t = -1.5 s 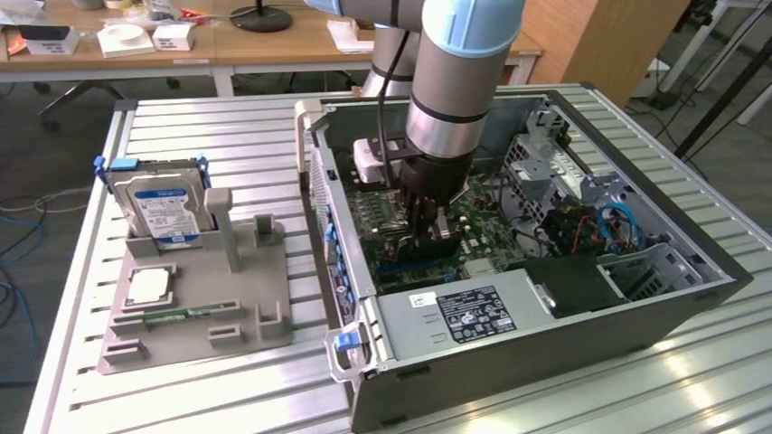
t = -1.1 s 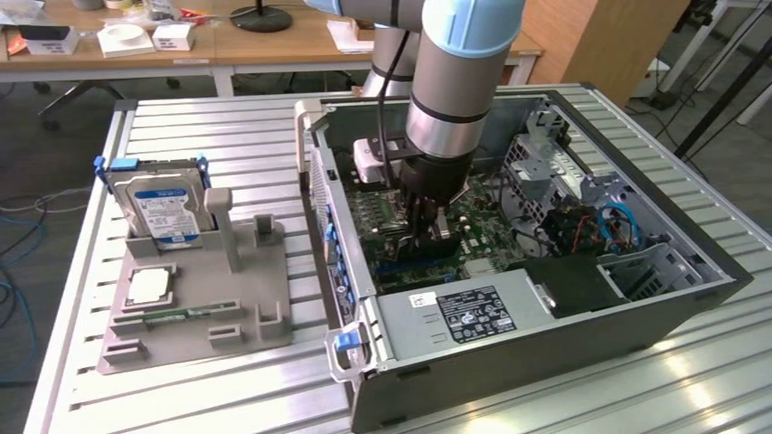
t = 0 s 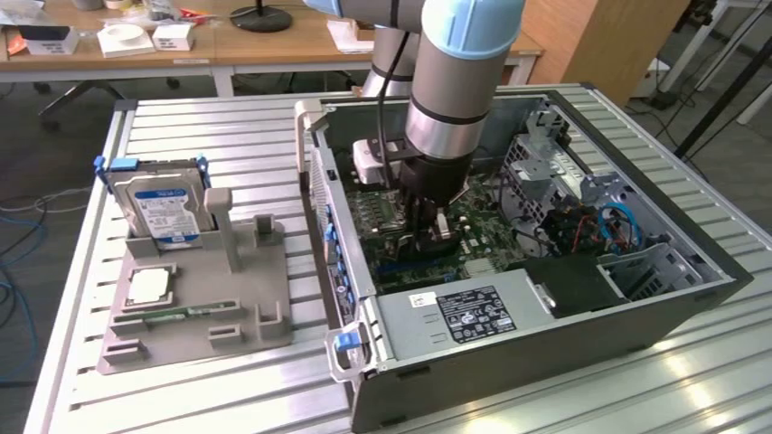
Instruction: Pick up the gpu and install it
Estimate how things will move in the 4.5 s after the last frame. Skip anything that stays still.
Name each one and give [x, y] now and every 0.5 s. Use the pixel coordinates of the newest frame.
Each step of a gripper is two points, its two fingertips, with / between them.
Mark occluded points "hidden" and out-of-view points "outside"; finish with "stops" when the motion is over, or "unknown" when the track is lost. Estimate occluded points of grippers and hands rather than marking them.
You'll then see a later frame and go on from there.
gripper: [411, 241]/[416, 254] [410, 238]/[417, 256] [411, 240]/[418, 257] [411, 240]/[418, 257] [411, 240]/[418, 257] [411, 239]/[418, 257] [411, 237]/[418, 254] [412, 232]/[420, 250] [414, 226]/[421, 244] [416, 218]/[423, 236]

